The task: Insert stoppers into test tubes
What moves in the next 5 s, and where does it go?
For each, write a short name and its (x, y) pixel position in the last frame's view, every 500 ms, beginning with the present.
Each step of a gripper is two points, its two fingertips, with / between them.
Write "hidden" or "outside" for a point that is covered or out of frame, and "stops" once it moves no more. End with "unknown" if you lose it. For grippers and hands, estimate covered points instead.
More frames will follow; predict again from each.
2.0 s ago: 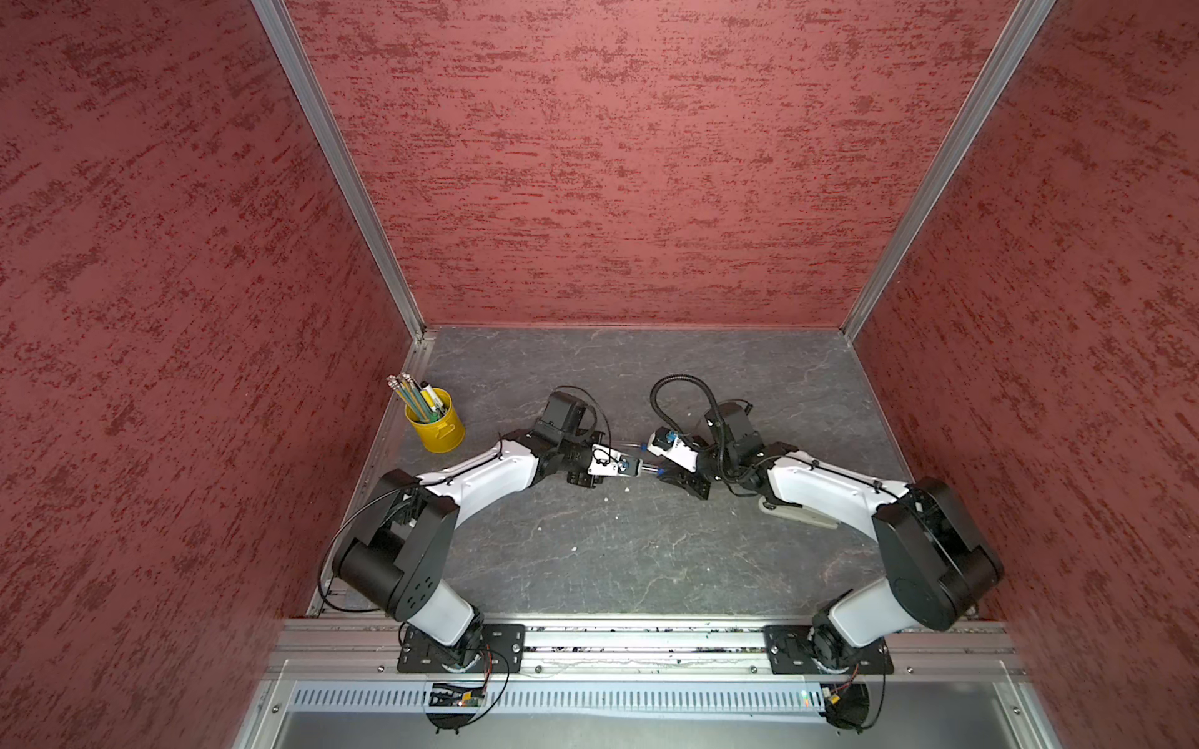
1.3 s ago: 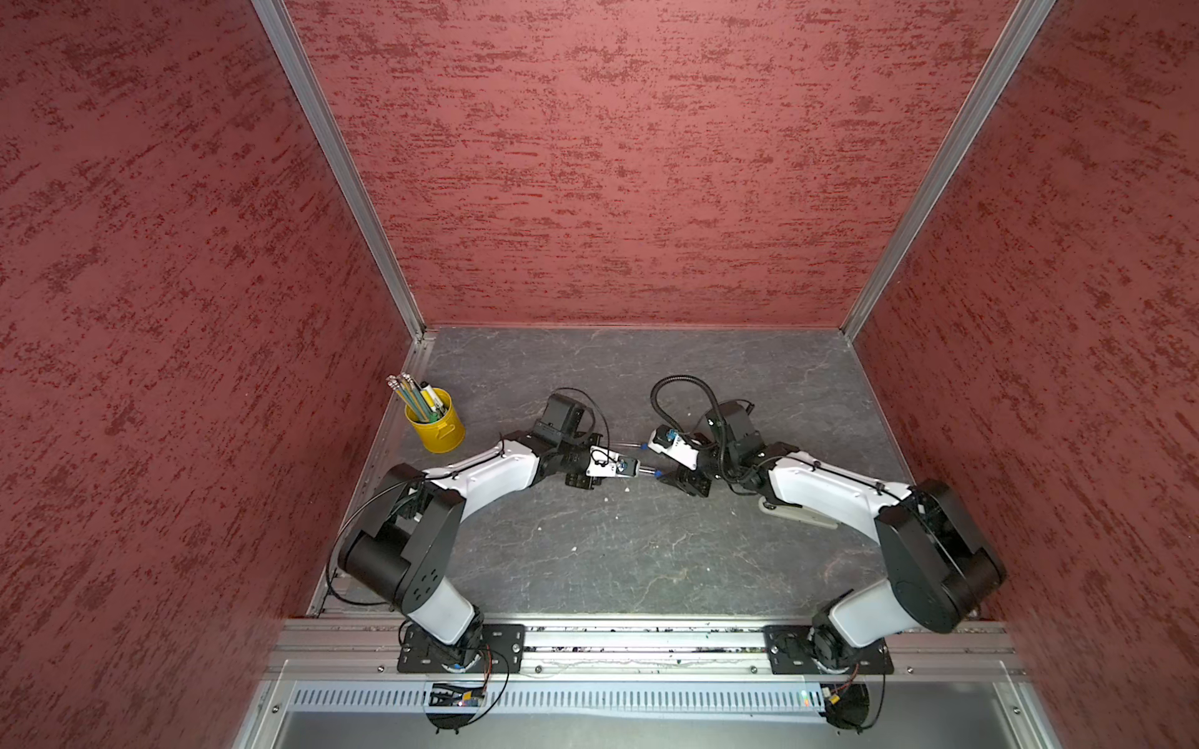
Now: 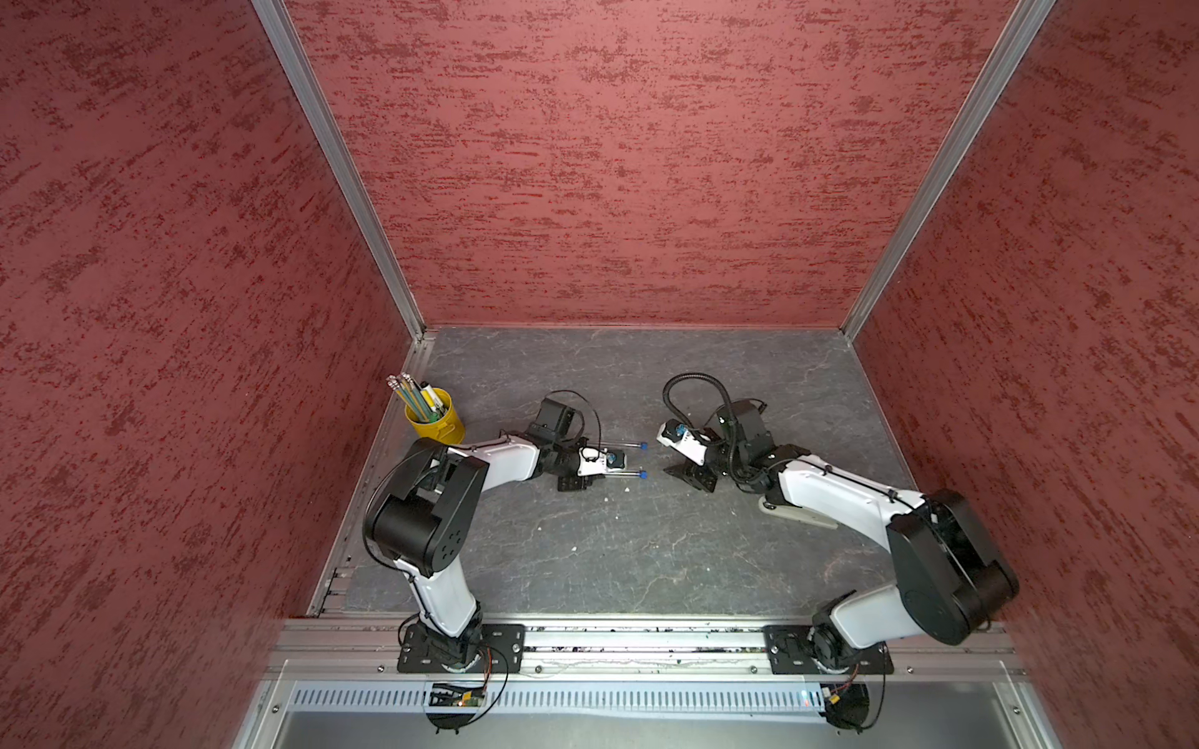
robot's left gripper: (602, 469)/(602, 476) (602, 470)/(602, 479) (602, 467)/(601, 483) (605, 459)/(604, 479) (591, 427)/(601, 474) (535, 396)/(571, 425) (485, 391)/(530, 401) (473, 401)/(520, 406) (469, 405)/(517, 409) (472, 415)/(519, 417) (473, 419)/(517, 420)
robot's right gripper: (666, 470)/(674, 448) (666, 470)/(674, 449) (667, 470)/(675, 449) (669, 475)/(678, 453) (678, 451)/(705, 416) (732, 423)/(778, 410) (784, 406)/(835, 412) (798, 426)/(847, 439) (798, 423)/(848, 435) stops

